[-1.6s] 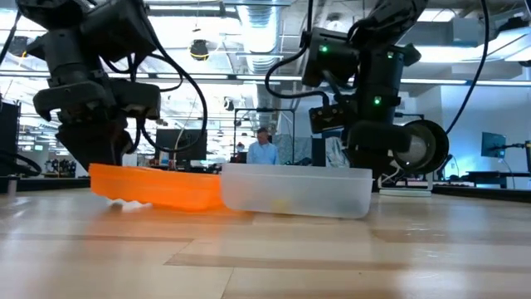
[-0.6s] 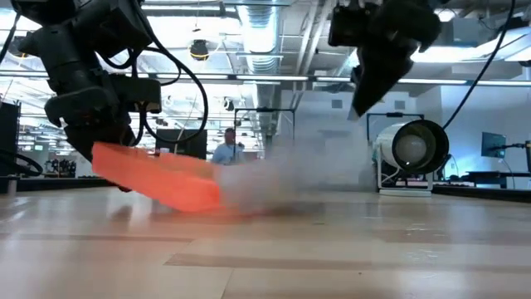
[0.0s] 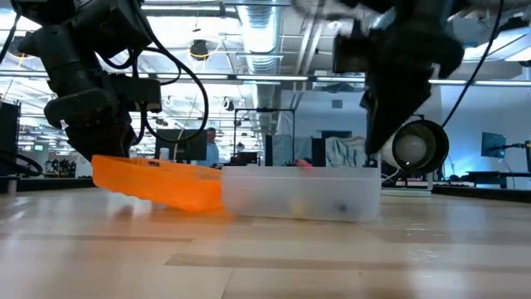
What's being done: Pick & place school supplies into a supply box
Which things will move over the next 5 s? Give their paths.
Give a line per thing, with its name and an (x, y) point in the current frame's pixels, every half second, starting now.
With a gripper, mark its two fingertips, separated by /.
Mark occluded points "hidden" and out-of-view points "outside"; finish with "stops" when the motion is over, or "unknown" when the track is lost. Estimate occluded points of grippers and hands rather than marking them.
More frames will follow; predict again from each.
clear supply box with orange lid: (242, 189) (245, 190) (247, 190) (247, 190) (248, 190) (245, 189) (241, 188) (241, 188) (240, 188) (246, 182) (250, 176)
yellow stationery item: (299, 208) (302, 208) (305, 208) (306, 208) (308, 207) (309, 206) (308, 204) (306, 204) (304, 203) (314, 205) (320, 205)
dark marker: (341, 207) (345, 207) (349, 208) (348, 208) (351, 208) (351, 207) (348, 204) (346, 204) (343, 204) (354, 206) (361, 207)
robot's left gripper: (133, 191)/(129, 191) (140, 188)/(136, 187) (134, 190)/(129, 193) (132, 191)/(126, 193) (140, 188)/(135, 187) (121, 193)/(115, 192) (115, 194)/(112, 193) (106, 194)/(103, 200) (138, 198)/(133, 201) (151, 191)/(143, 190) (151, 187)/(142, 184)
robot's right gripper: (375, 158)/(372, 159) (409, 109)/(407, 118) (397, 142)/(399, 150) (391, 198)/(394, 202) (380, 211)/(379, 212) (371, 216)/(369, 215) (360, 212)/(357, 212) (362, 214)/(359, 213) (361, 213)/(359, 213) (364, 215)/(361, 215) (368, 219)/(365, 219)

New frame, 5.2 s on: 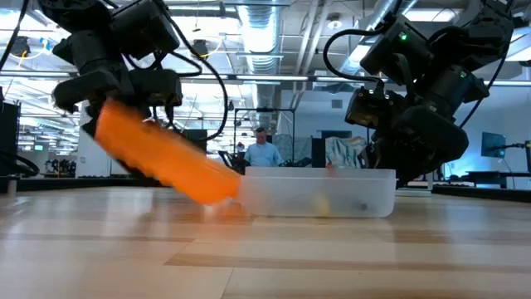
clear supply box with orange lid: (251, 174) (267, 164) (283, 164) (299, 172) (311, 178) (310, 178) (309, 178) (302, 178) (287, 177) (283, 177) (283, 177)
yellow stationery item: (322, 205) (323, 205) (323, 205) (321, 205) (320, 205) (318, 205) (317, 205) (308, 205) (294, 204) (289, 203) (289, 203)
dark marker: (363, 207) (360, 207) (356, 207) (350, 207) (346, 207) (344, 207) (342, 207) (331, 205) (311, 204) (300, 200) (300, 200)
robot's left gripper: (154, 183)/(145, 180) (179, 154)/(172, 149) (213, 117)/(208, 111) (242, 121)/(240, 114) (240, 123)/(238, 116) (237, 126)/(235, 119) (228, 133)/(225, 125) (194, 178)/(188, 176) (206, 182)/(202, 180) (196, 188)/(192, 185) (221, 81)/(223, 75)
robot's right gripper: (369, 220)/(365, 219) (369, 220)/(365, 220) (367, 219)/(363, 218) (362, 217)/(358, 216) (361, 216)/(358, 216) (367, 219)/(365, 220) (372, 207)/(369, 208) (351, 202)/(349, 203) (341, 194)/(340, 196) (363, 209)/(362, 210) (373, 144)/(373, 148)

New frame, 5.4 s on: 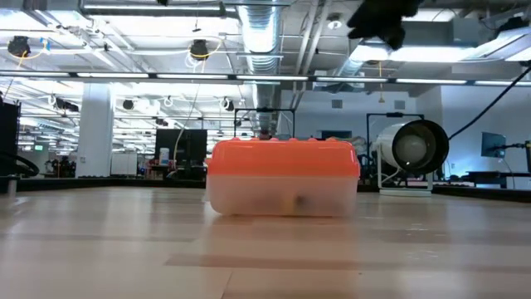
robot's left gripper: outside outside (160, 17)/(160, 9) (147, 42)/(145, 33) (137, 59)/(134, 50) (139, 70)/(136, 61) (136, 82)/(132, 75) (138, 75)/(128, 68) stops
robot's right gripper: (346, 30)/(346, 40) outside outside (410, 10)/(405, 19) (425, 38)/(419, 46) (429, 42)/(421, 51) (428, 63)/(421, 72) stops

